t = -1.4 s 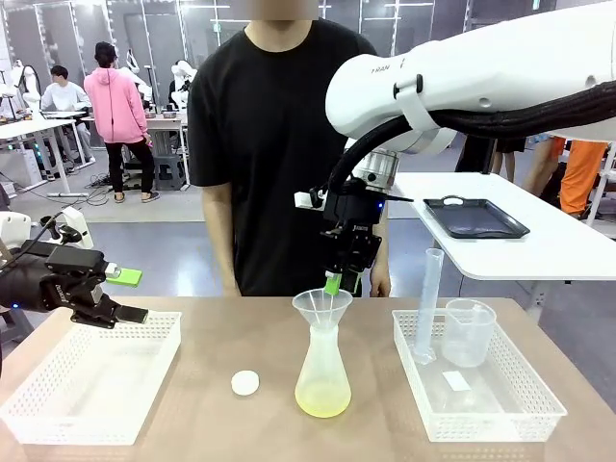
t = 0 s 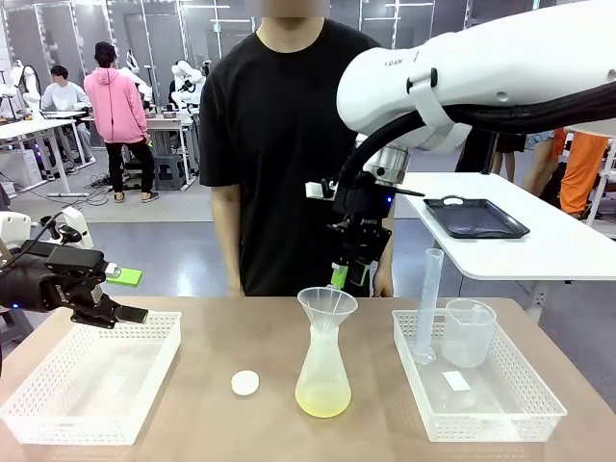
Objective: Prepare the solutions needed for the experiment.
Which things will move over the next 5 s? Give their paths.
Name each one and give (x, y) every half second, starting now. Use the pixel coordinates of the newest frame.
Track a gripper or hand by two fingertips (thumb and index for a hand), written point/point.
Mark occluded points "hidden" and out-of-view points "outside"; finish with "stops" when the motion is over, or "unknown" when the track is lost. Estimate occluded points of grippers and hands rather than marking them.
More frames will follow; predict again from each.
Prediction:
clear plastic funnel: (326, 311) (325, 311) (324, 311) (323, 311) (326, 301) (328, 291) (336, 280) (348, 268) (360, 256) (423, 280) (462, 318)
hand on the right: (375, 296)/(384, 304) (375, 296)/(384, 304) (375, 296)/(383, 303) (375, 295)/(383, 303) (375, 295)/(383, 303) (375, 295)/(382, 303) (368, 294)/(375, 303) (356, 292)/(364, 303) (345, 290)/(352, 302) (315, 315)/(341, 336) (313, 317)/(333, 337)
robot's right gripper: (356, 283)/(337, 284) (356, 300)/(337, 301) (347, 308)/(331, 307) (337, 309)/(336, 309) (336, 309)/(335, 309) (342, 294)/(340, 294) (342, 273)/(340, 272) (346, 255)/(345, 255) (377, 253)/(376, 253) (445, 277)/(443, 276) (484, 315)/(483, 315)

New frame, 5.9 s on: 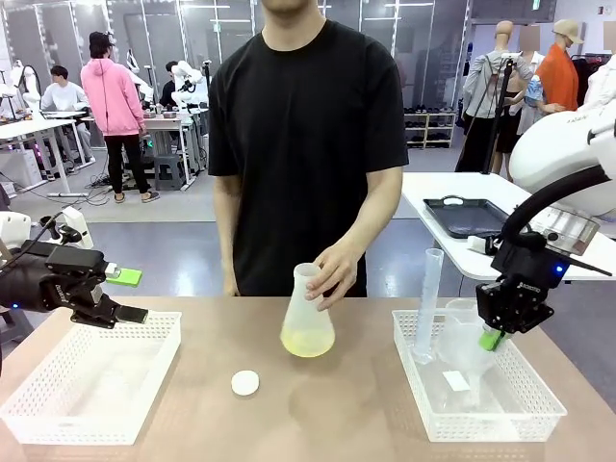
clear plastic funnel: (476, 352) (465, 379) (466, 388) (467, 391) (466, 385) (466, 379) stops
conical flask with yellow liquid: (308, 314) (309, 291) (311, 291) (313, 290) (312, 289) (311, 288) (310, 289) (307, 297) (297, 331) (281, 365) (281, 367)
white screw cap: (245, 382) (245, 382) (287, 297) (311, 246) (310, 246) (309, 246) (309, 247) (305, 256) (292, 287) (280, 321) (279, 324)
hand on the left: (238, 296)/(232, 310) (246, 318)/(227, 329) (282, 268)/(281, 282) (304, 238)/(314, 251) (307, 238)/(316, 245) (309, 238)/(317, 239) (312, 239)/(322, 242) (311, 245)/(322, 256) (297, 274)/(298, 293) (292, 308)/(281, 325) (289, 296)/(265, 308)
hand on the right: (310, 267)/(307, 287) (308, 248)/(304, 265) (309, 251)/(310, 265) (309, 252)/(314, 265) (308, 251)/(313, 263) (307, 251)/(312, 262) (307, 251)/(313, 263) (307, 256)/(316, 269) (318, 269)/(335, 280) (367, 271)/(366, 283) (351, 273)/(358, 283)
robot's right gripper: (494, 352)/(483, 349) (501, 359)/(475, 351) (502, 358)/(474, 349) (502, 358)/(474, 349) (504, 349)/(475, 340) (505, 294)/(478, 279) (489, 267)/(472, 239) (481, 269)/(471, 232) (470, 261)/(469, 214) (465, 265)/(466, 206) (466, 264)/(468, 206)

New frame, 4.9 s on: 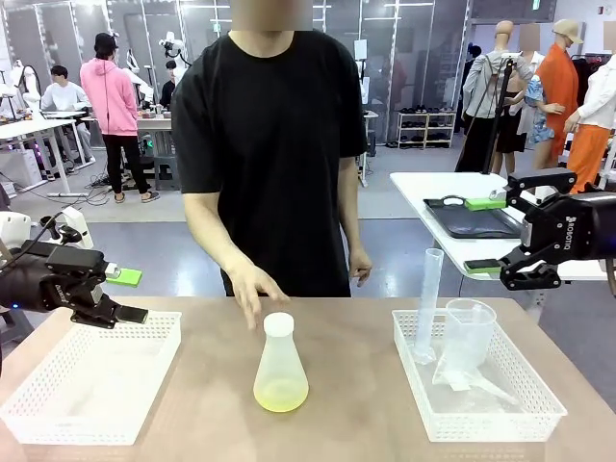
clear plastic funnel: (466, 376) (466, 376) (466, 376) (466, 376) (466, 376) (466, 363) (464, 295) (451, 222) (470, 206) (475, 212) (475, 213)
white perforated plastic basket: (474, 377) (474, 377) (474, 377) (474, 377) (474, 377) (471, 363) (461, 290) (449, 219) (468, 202) (473, 208) (474, 209)
clear graduated cylinder: (427, 307) (427, 307) (427, 307) (427, 307) (427, 307) (428, 296) (428, 241) (420, 188) (444, 171) (452, 180) (453, 182)
clear plastic beaker: (468, 333) (468, 333) (468, 333) (468, 333) (468, 333) (468, 321) (463, 264) (447, 205) (467, 186) (473, 195) (474, 196)
hand on the left: (288, 300)/(258, 314) (295, 281)/(293, 287) (324, 277)/(332, 283) (366, 284)/(373, 295) (473, 376)/(492, 400) (490, 383)/(503, 403) (466, 294)/(475, 305) (464, 222)/(471, 230) (482, 199)/(484, 211) (489, 207)/(488, 222) (492, 209)/(488, 225)
hand on the right: (350, 275)/(358, 285) (354, 266)/(359, 273) (363, 261)/(366, 267) (374, 258)/(378, 265) (408, 284)/(421, 300) (428, 289)/(451, 299) (433, 246)/(449, 252) (421, 195)/(433, 198) (444, 176)/(457, 180) (439, 184)/(453, 189) (437, 186)/(452, 191)
robot's left gripper: (139, 280)/(145, 314) (139, 280)/(145, 314) (139, 280)/(145, 313) (151, 281)/(150, 282) (155, 292)/(156, 262) (155, 296)/(156, 265) (159, 298)/(161, 267) (199, 330)/(199, 297) (224, 351)/(228, 318) (232, 360)/(243, 325) (249, 362)/(262, 330)

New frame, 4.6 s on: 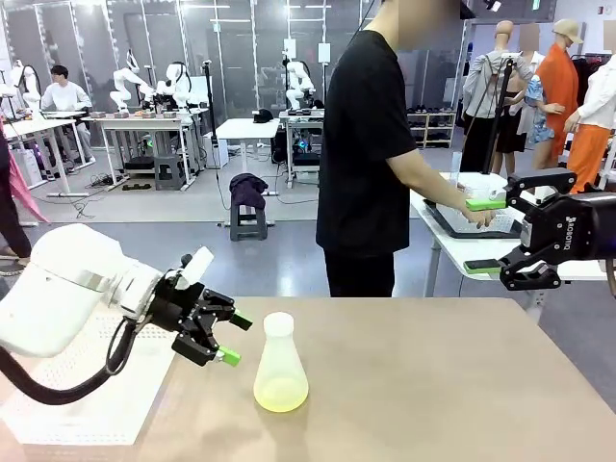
conical flask with yellow liquid: (281, 367) (281, 367) (281, 367) (281, 367) (281, 367) (280, 366) (279, 364) (254, 342) (184, 307) (131, 301) (85, 303)
white screw cap: (279, 324) (279, 324) (279, 324) (279, 324) (279, 324) (280, 323) (281, 321) (259, 296) (181, 256) (121, 251) (69, 256)
robot's left gripper: (236, 360)/(248, 326) (250, 364)/(264, 332) (261, 358)/(275, 329) (280, 361)/(294, 332) (293, 363)/(306, 339) (301, 358)/(307, 347) (304, 349)/(306, 345) (291, 330)/(294, 322) (217, 282)/(223, 274) (110, 248)/(114, 241) (104, 270)/(107, 264)

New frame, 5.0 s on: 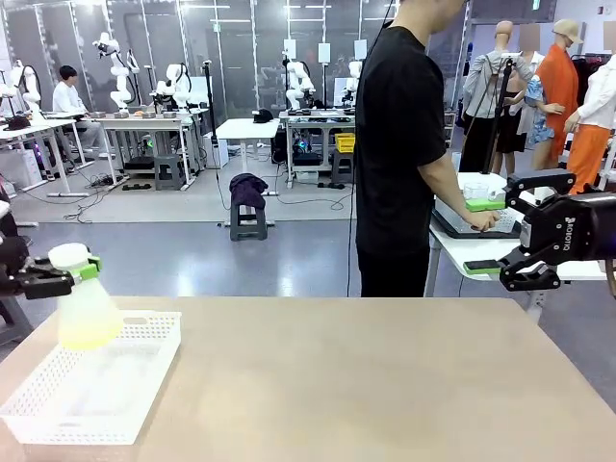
conical flask with yellow liquid: (85, 303) (99, 326) (109, 344) (113, 352) stops
white screw cap: (69, 256) (85, 281) (97, 301) (101, 311) stops
robot's left gripper: (104, 270)/(107, 264) (118, 302)/(122, 295) (127, 317)/(130, 310) (127, 330)/(132, 317) (118, 341)/(129, 315) (113, 342)/(126, 314) (114, 342)/(127, 314) (100, 343)/(112, 316) (44, 350)/(58, 323) outside/(33, 311) outside/(29, 303)

